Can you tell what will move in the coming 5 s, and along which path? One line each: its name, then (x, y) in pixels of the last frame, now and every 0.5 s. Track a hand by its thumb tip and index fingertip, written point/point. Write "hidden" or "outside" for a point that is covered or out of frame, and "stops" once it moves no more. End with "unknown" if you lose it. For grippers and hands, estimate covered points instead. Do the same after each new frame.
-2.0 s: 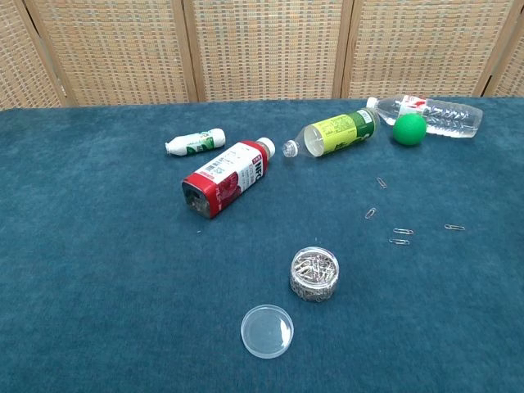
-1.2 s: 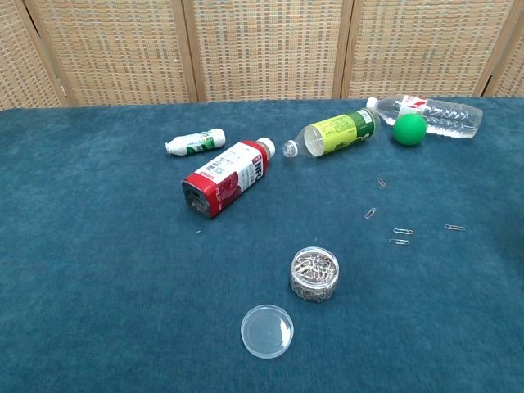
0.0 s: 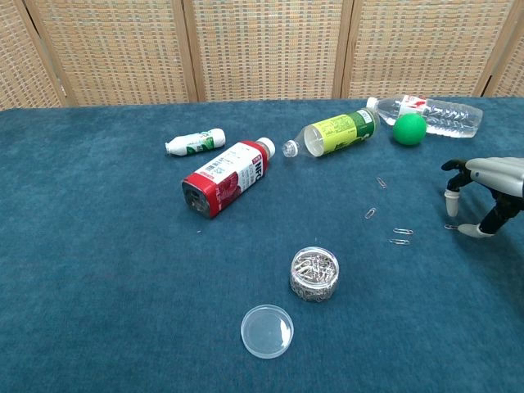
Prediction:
silver paper clip: (454, 228) (454, 228) (456, 228) (450, 220) (406, 203) (343, 215) (318, 247) (317, 260) (314, 265) stops
five-fingered robot hand: (459, 228)/(453, 214) (458, 235)/(453, 223) (457, 234)/(455, 226) (446, 223)/(449, 218) (402, 207)/(406, 201) (341, 219)/(343, 213) (316, 251)/(318, 245) (320, 263)/(316, 255) (336, 252)/(323, 237) (367, 216)/(350, 194) (396, 220)/(385, 202)

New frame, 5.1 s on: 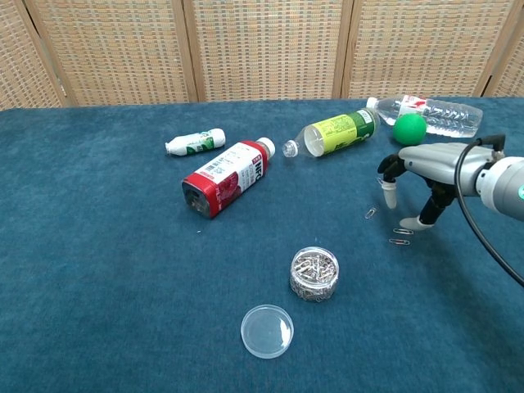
silver paper clip: (403, 232) (403, 232) (403, 232) (403, 232) (404, 231) (406, 227) (383, 213) (329, 232) (317, 252) (315, 263) (315, 263)
five-fingered robot hand: (401, 223)/(392, 206) (400, 232)/(396, 219) (397, 234)/(393, 222) (397, 236)/(396, 228) (396, 234)/(398, 229) (399, 230)/(400, 226) (375, 218)/(376, 214) (322, 239)/(321, 234) (313, 260)/(308, 251) (327, 273)/(308, 246) (406, 181)/(379, 145)

